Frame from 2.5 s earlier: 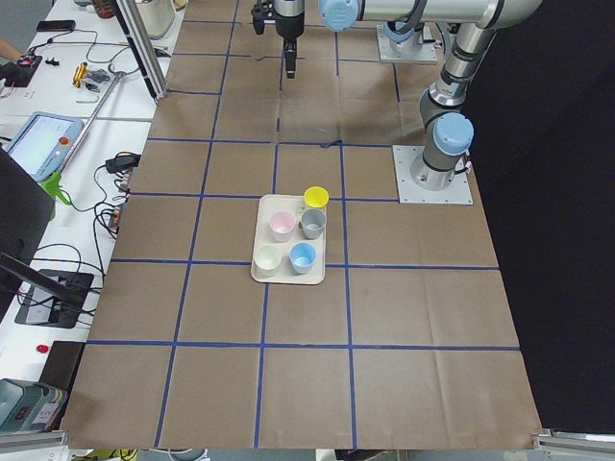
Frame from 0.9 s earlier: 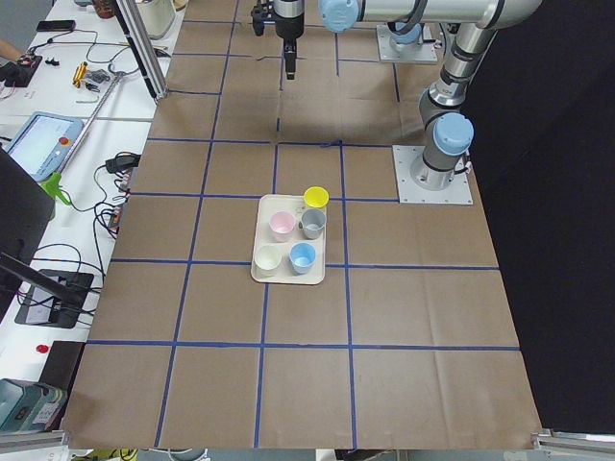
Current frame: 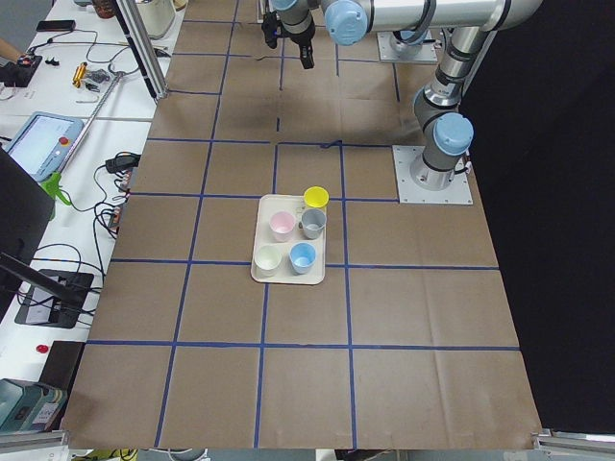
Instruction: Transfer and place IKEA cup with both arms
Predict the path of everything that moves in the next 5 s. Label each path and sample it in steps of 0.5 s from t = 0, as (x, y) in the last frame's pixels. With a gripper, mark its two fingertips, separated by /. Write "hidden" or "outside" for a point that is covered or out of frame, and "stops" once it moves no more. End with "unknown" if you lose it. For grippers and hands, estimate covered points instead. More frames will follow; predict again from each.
light blue cup: hidden hidden hidden (301, 14) (301, 13) (301, 12) (301, 12) (301, 12) (302, 12) (303, 12) (305, 37)
robot's left gripper: (312, 66)/(310, 37) (318, 67)/(318, 36) (308, 58)/(309, 28) (301, 33)/(302, 3) (305, 23)/outside (304, 18)/outside (305, 6)/outside (305, 3)/(305, 1) (305, 2)/(305, 1) (305, 0)/outside outside
robot's right gripper: outside/(292, 9) outside/(299, 17) (300, 1)/(301, 19) (300, 1)/(300, 19) (299, 1)/(300, 19) (299, 1)/(300, 19) (299, 0)/(300, 19) (299, 0)/(299, 18) outside/(300, 17) outside/(294, 4) outside

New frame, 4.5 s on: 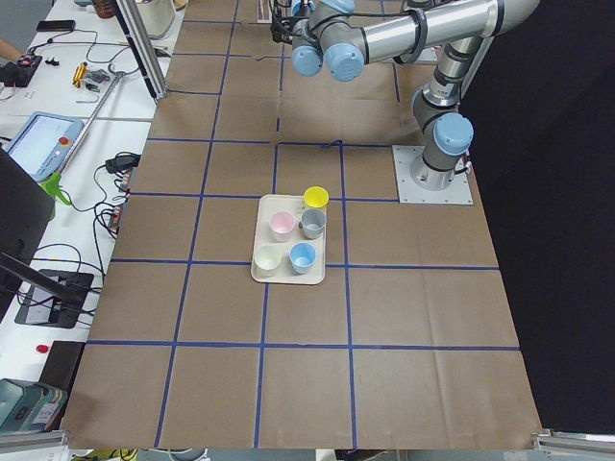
light blue cup: (303, 12) (305, 38) (307, 64) (307, 91) (298, 129) (288, 166) (281, 196) stops
robot's left gripper: (305, 0)/outside outside (316, 24)/(316, 24) (311, 86)/(311, 85) (286, 135)/(286, 134) (279, 169)/(279, 168) (282, 185)/(282, 184) (282, 188)/(282, 187) (282, 191)/(282, 186) (280, 182)/(281, 163) (283, 121)/(285, 100)
robot's right gripper: outside/(293, 3) outside outside outside stops

